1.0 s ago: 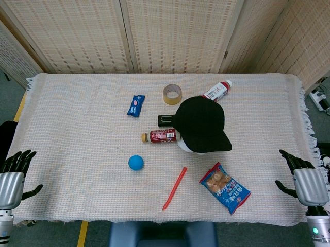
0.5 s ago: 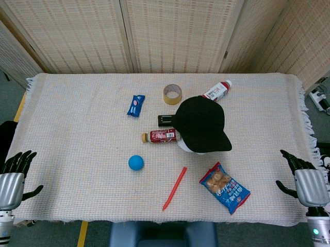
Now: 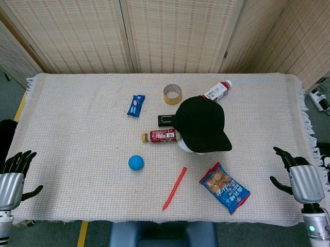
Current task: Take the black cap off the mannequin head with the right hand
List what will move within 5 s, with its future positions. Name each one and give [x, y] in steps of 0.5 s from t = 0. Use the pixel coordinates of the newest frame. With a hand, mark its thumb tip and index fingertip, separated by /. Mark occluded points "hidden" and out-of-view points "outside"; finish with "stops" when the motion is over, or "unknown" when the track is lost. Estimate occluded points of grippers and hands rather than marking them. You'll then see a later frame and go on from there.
black baseball cap: [202, 125] [202, 125] [202, 124] [200, 121] [200, 114] [199, 97] [217, 83] [241, 99] [243, 127] [239, 137] [239, 141]
left robot hand: [42, 186]/[36, 153] [40, 187]/[34, 153] [39, 188]/[33, 154] [40, 188]/[33, 155] [41, 187]/[34, 153] [44, 186]/[39, 152] [46, 185]/[42, 151] [50, 184]/[45, 151] [48, 186]/[43, 152] stops
right robot hand: [271, 178]/[274, 148] [242, 162]/[242, 134] [226, 152]/[227, 132] [221, 145]/[222, 132] [222, 130]/[223, 123] [221, 112]/[221, 102] [233, 91]/[238, 78] [256, 105]/[261, 92] [256, 134]/[259, 125] [239, 155]/[244, 122] [268, 173]/[269, 144]

